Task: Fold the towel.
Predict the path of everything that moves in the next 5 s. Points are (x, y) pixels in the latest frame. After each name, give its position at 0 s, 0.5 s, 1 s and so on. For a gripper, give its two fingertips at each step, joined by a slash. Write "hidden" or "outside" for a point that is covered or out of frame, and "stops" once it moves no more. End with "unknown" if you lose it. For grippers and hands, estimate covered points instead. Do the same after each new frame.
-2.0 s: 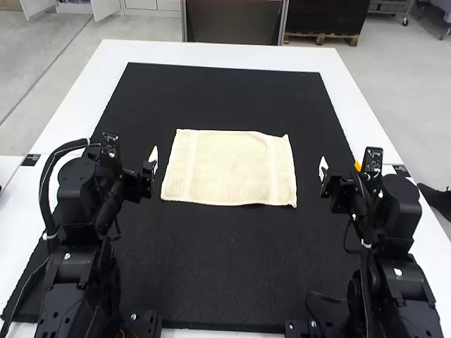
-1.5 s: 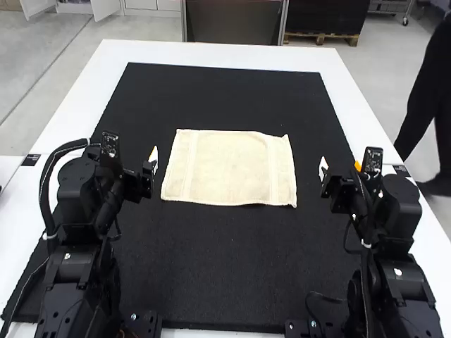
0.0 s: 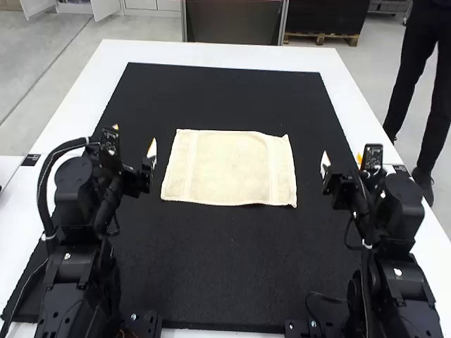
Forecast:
robot's left gripper: (119, 134)/(154, 143) outside/(112, 4) (96, 34)/(132, 28) (115, 100)/(145, 96) (141, 129)/(167, 128) (149, 126)/(173, 126) (159, 122)/(182, 124) (162, 128)/(184, 130) (165, 134)/(187, 136) (169, 137)/(189, 139) (169, 132)/(190, 135)
robot's right gripper: (327, 154)/(360, 151) (370, 47)/(420, 43) (354, 18)/(390, 21) (342, 94)/(374, 96) (319, 127)/(346, 128) (307, 137)/(331, 138) (289, 134)/(311, 133) (287, 134)/(308, 133) (284, 136)/(304, 134) (277, 136)/(297, 135) (275, 135)/(294, 133)

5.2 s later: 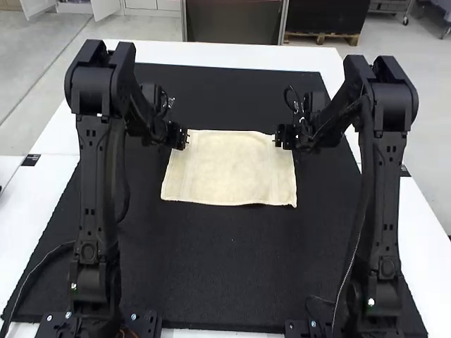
cream towel: (229, 168) (229, 168) (229, 168) (229, 168) (229, 167) (229, 165) (229, 164) (229, 166) (230, 170) (230, 175) (230, 182)
robot's left gripper: (170, 133)/(190, 136) (171, 134)/(188, 136) (178, 136)/(181, 136) (179, 136)/(179, 136) (176, 131)/(176, 131) (177, 126)/(177, 126) (173, 128)/(173, 128) (171, 128)/(171, 128) (170, 138)/(170, 138) (169, 144)/(169, 144) (167, 165)/(167, 165)
robot's right gripper: (274, 135)/(293, 133) (279, 138)/(292, 135) (284, 137)/(284, 137) (284, 136)/(284, 136) (284, 133)/(284, 133) (286, 120)/(286, 120) (287, 124)/(287, 124) (292, 127)/(292, 127) (299, 136)/(299, 136) (300, 151)/(300, 151) (299, 172)/(299, 172)

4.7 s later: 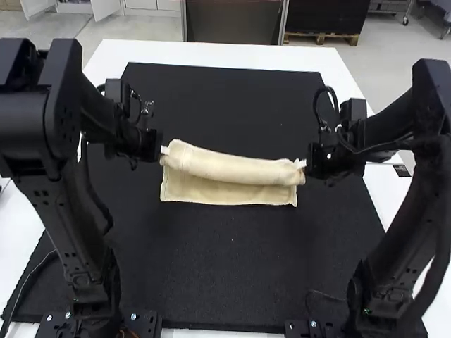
cream towel: (230, 178) (230, 185) (230, 186) (230, 186) (230, 187) (230, 187) (230, 187) (229, 187) (228, 187) (227, 186) (218, 185)
robot's left gripper: (168, 151)/(168, 151) (167, 168)/(167, 168) (164, 172)/(166, 172) (153, 173)/(176, 174) (147, 168)/(171, 167) (142, 167)/(166, 164) (143, 167)/(166, 163) (143, 162)/(166, 157) (142, 151)/(165, 145) (133, 156)/(156, 146) (133, 159)/(156, 148)
robot's right gripper: (300, 163)/(300, 163) (299, 174)/(299, 174) (297, 181)/(299, 181) (289, 178)/(309, 178) (288, 183)/(309, 184) (287, 185)/(307, 184) (282, 181)/(301, 180) (284, 182)/(298, 181) (290, 186)/(290, 186) (291, 175)/(291, 175) (265, 166)/(265, 166)

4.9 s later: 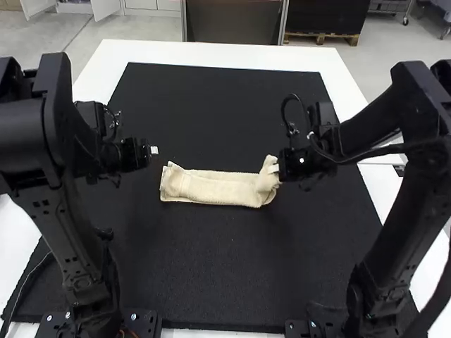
cream towel: (220, 185) (212, 185) (206, 184) (201, 183) (198, 183) (195, 183) stops
robot's left gripper: (134, 159)/(156, 148) (125, 161)/(148, 149) (122, 159)/(145, 147) (122, 163)/(146, 150) stops
robot's right gripper: (270, 166)/(271, 166) (245, 166)/(245, 166) (222, 159)/(222, 159) (202, 165)/(202, 165) (193, 162)/(193, 162) (184, 165)/(184, 165) (180, 165)/(183, 164) (173, 160)/(184, 157) (189, 139)/(189, 139) (190, 157)/(190, 157) (183, 178)/(183, 178)

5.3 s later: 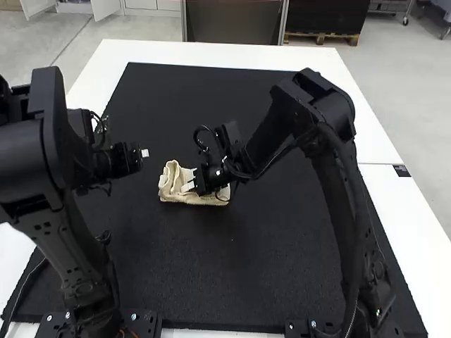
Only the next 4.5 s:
robot's left gripper: (123, 162)/(147, 151) (122, 152)/(146, 140) (137, 98)/(160, 85) (143, 63)/(168, 52) (135, 22)/(165, 13) outside outside outside/(102, 1) (79, 53)/(130, 70) (115, 98)/(154, 114)
robot's right gripper: (183, 186)/(183, 186) (183, 143)/(183, 143) (232, 38)/(232, 38) (283, 3)/(283, 3) outside outside (377, 6)/(377, 6) (388, 31)/(393, 27) (370, 69)/(421, 54) (335, 131)/(372, 125)

